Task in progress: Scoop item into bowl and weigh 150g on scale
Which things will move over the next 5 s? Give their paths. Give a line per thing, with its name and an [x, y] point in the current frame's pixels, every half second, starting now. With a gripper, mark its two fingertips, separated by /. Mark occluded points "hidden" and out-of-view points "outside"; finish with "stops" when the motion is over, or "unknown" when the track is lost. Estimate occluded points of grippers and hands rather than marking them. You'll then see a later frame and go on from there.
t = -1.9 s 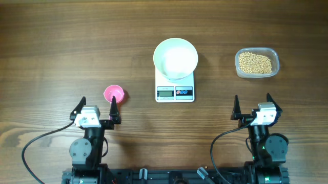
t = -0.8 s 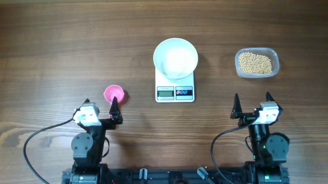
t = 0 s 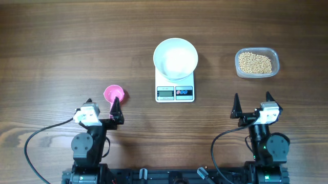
pink measuring scoop: [114, 99] [114, 99] [114, 99] [114, 99] [114, 99] [114, 99] [114, 99] [112, 97] [114, 74] [122, 52] [137, 45]
robot's left gripper: [92, 99]/[117, 98] [98, 98]/[123, 99] [101, 102]/[126, 102] [95, 120]/[114, 103] [104, 116]/[120, 103] [112, 113]/[123, 105] [113, 112]/[122, 105] [119, 106]/[119, 106] [123, 86]/[123, 86] [140, 57]/[140, 57] [155, 46]/[155, 46]
robot's right gripper: [236, 94]/[265, 92] [233, 93]/[256, 90] [220, 100]/[240, 94] [207, 93]/[223, 86] [207, 94]/[222, 89] [206, 95]/[220, 90] [206, 94]/[220, 90] [206, 94]/[220, 91] [220, 80]/[241, 81] [191, 64]/[196, 72] [161, 57]/[162, 66]

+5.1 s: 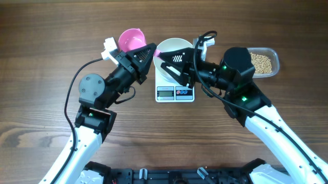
pink measuring scoop: [139, 44] [141, 49] [143, 49] [144, 50] [146, 51] [210, 36] [259, 36] [262, 37] [263, 38] [262, 40] [261, 42]
robot's left gripper: [155, 46]/[155, 46] [158, 50]/[158, 50] [159, 51]/[159, 51] [161, 51]/[161, 51] [161, 56]/[160, 46] [156, 74]/[169, 67] [146, 74]/[149, 74] [166, 98]/[166, 98] [148, 96]/[148, 96] [182, 98]/[182, 98] [179, 96]/[179, 96]
robot's right gripper: [161, 55]/[162, 63] [163, 53]/[164, 59] [163, 54]/[164, 59] [163, 55]/[164, 58] [164, 59]/[164, 59] [222, 38]/[222, 38] [267, 44]/[267, 45] [270, 43]/[270, 43] [271, 43]/[271, 43] [269, 47]/[269, 47] [269, 48]/[269, 48]

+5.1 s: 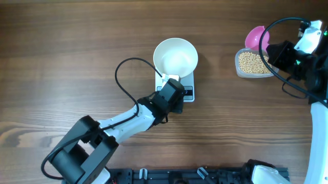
pink measuring scoop: [261, 42] [261, 43] [261, 45] [260, 46] [260, 47] [260, 48] [259, 51] [260, 48] [261, 44] [275, 40] [283, 23]
robot's left gripper: [178, 98]/[178, 98] [179, 93]/[179, 93] [179, 90]/[179, 90] [179, 90]/[179, 90] [179, 91]/[179, 91] [179, 91]/[179, 91] [178, 93]/[178, 93] [159, 95]/[160, 95] [112, 85]/[138, 79] stops
robot's right gripper: [268, 48]/[269, 48] [268, 49]/[268, 49] [268, 49]/[268, 49] [267, 51]/[268, 51] [267, 52]/[267, 52] [267, 53]/[267, 53] [265, 56]/[266, 56] [265, 58]/[265, 58] [268, 50]/[268, 50] [282, 44]/[282, 44] [287, 30]/[288, 30]

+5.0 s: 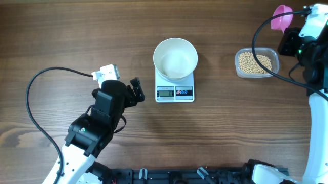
pink measuring scoop: [284, 22] [274, 42] [269, 59] [268, 58] [264, 59] [264, 59] [264, 59] [264, 59] [264, 59] [266, 60] [273, 63]
robot's left gripper: [112, 86]/[138, 79] [112, 86]/[138, 80] [112, 86]/[138, 80] [113, 87]/[139, 81] [128, 104]/[153, 105] [139, 109]/[162, 114] [132, 105]/[158, 110] [130, 103]/[156, 107] [133, 104]/[159, 109] stops
robot's right gripper: [287, 30]/[288, 30] [271, 62]/[272, 62] [274, 63]/[274, 63] [271, 63]/[272, 63] [270, 63]/[270, 63] [270, 63]/[270, 63] [270, 63]/[270, 63] [270, 63]/[270, 63] [270, 63]/[270, 63] [272, 64]/[272, 64] [279, 63]/[279, 63]

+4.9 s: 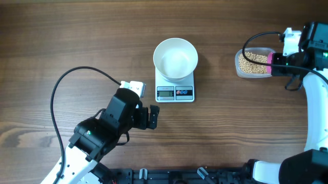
pink measuring scoop: [274, 63] [270, 63] [267, 63] [266, 63] [263, 63] stops
robot's right gripper: [278, 65]/[278, 65] [274, 65]/[274, 65] [268, 65]/[268, 65] [271, 64]/[271, 64] [265, 65]/[265, 65] [263, 65]/[263, 65] [268, 67]/[268, 68] [267, 68]/[267, 68] [266, 68]/[266, 69] [265, 69]/[265, 70] [268, 72]/[269, 72]

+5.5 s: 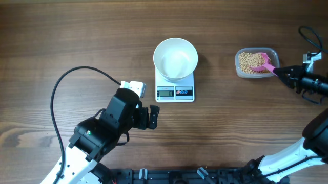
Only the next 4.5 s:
pink measuring scoop: [263, 63] [269, 62] [268, 58] [270, 54] [256, 46] [218, 48] [190, 49] [184, 46] [186, 48] [183, 56]
robot's right gripper: [274, 71]/[274, 71] [282, 72]/[282, 72] [282, 70]/[282, 70] [284, 66]/[284, 66] [270, 59]/[270, 59] [235, 57]/[235, 57] [204, 53]/[204, 54] [193, 55]/[193, 55] [199, 54]/[199, 54] [193, 60]/[193, 60]

